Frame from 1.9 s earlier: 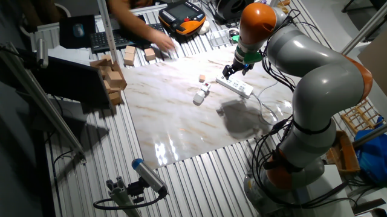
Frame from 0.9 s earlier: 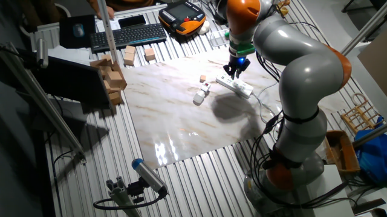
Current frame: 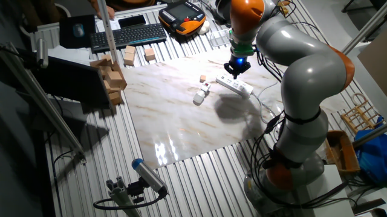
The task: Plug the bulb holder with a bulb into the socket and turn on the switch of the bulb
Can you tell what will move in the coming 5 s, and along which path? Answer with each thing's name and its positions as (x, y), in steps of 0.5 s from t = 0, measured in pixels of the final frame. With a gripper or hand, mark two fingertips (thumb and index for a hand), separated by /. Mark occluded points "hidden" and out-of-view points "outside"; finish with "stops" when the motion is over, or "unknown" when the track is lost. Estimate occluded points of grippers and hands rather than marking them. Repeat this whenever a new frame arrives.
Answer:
gripper: (234, 78)/(234, 78) (233, 78)/(233, 78) (216, 75)/(223, 78) (207, 81)/(215, 86) (205, 82)/(212, 87) (203, 82)/(212, 90) (202, 83)/(211, 91) (202, 83)/(211, 91) (202, 83)/(212, 91) (199, 83)/(208, 90) (198, 82)/(210, 91)

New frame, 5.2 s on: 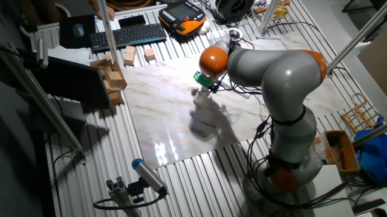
white bulb holder with bulb: (201, 94) (201, 94) (202, 94) (205, 93) (212, 86) (219, 83) (226, 83) stops
gripper: (199, 82)/(211, 91) (201, 83)/(210, 90) (203, 84)/(209, 88) (205, 84)/(211, 87) (212, 78)/(218, 82) (220, 75)/(227, 78) (226, 75)/(233, 79) stops

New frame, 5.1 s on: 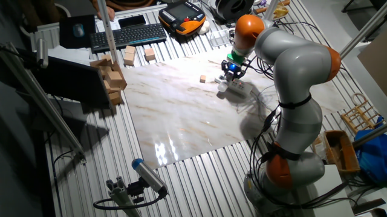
gripper: (225, 76)/(231, 80) (223, 75)/(231, 79) (223, 73)/(234, 78) (223, 73)/(235, 78) (219, 72)/(229, 76) (220, 74)/(224, 75) (221, 72)/(230, 74) (228, 73)/(236, 75) stops

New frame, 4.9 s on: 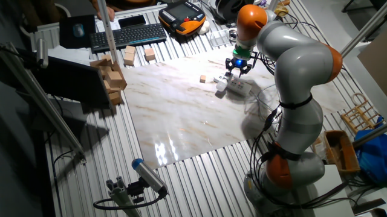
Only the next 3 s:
human hand: (114, 14)/(112, 21) (114, 14)/(112, 21) (114, 14)/(112, 21) (114, 14)/(112, 21) (114, 14)/(112, 21) (115, 13)/(113, 20) (137, 18)/(137, 24)
gripper: (230, 74)/(238, 77) (230, 75)/(238, 77) (230, 75)/(238, 77) (228, 74)/(237, 76) (222, 74)/(229, 75) (221, 77)/(222, 77) (221, 78)/(221, 78)

